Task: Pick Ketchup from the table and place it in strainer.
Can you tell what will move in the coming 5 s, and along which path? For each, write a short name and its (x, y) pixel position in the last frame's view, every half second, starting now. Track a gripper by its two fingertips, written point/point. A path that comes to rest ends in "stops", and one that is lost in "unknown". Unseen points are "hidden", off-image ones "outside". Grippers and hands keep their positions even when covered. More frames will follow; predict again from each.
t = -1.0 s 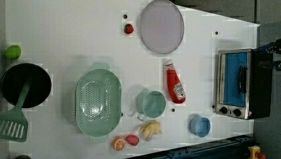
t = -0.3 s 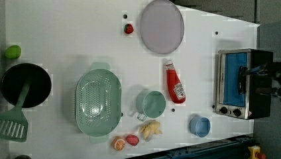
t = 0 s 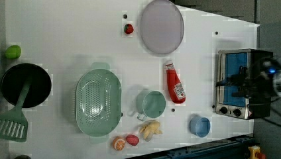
red ketchup bottle: (175, 83) (175, 83) (175, 83) (175, 81) (174, 80) (183, 82) (211, 76) (187, 82) (140, 95) (113, 97) (92, 102)
black two-finger gripper: (216, 84)/(232, 94) (191, 88)/(209, 89) (178, 90)/(194, 90) (174, 89)/(189, 88) (171, 88)/(183, 87) (179, 91)/(189, 91) (204, 88)/(216, 89) (180, 97)/(193, 99) (133, 111)/(146, 112) (106, 110)/(120, 110) (102, 112)/(121, 112)

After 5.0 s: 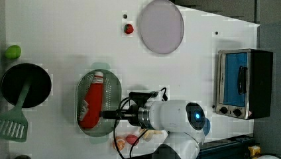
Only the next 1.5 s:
black two-finger gripper: (100, 114)/(119, 114) (129, 84)/(148, 87) outside outside

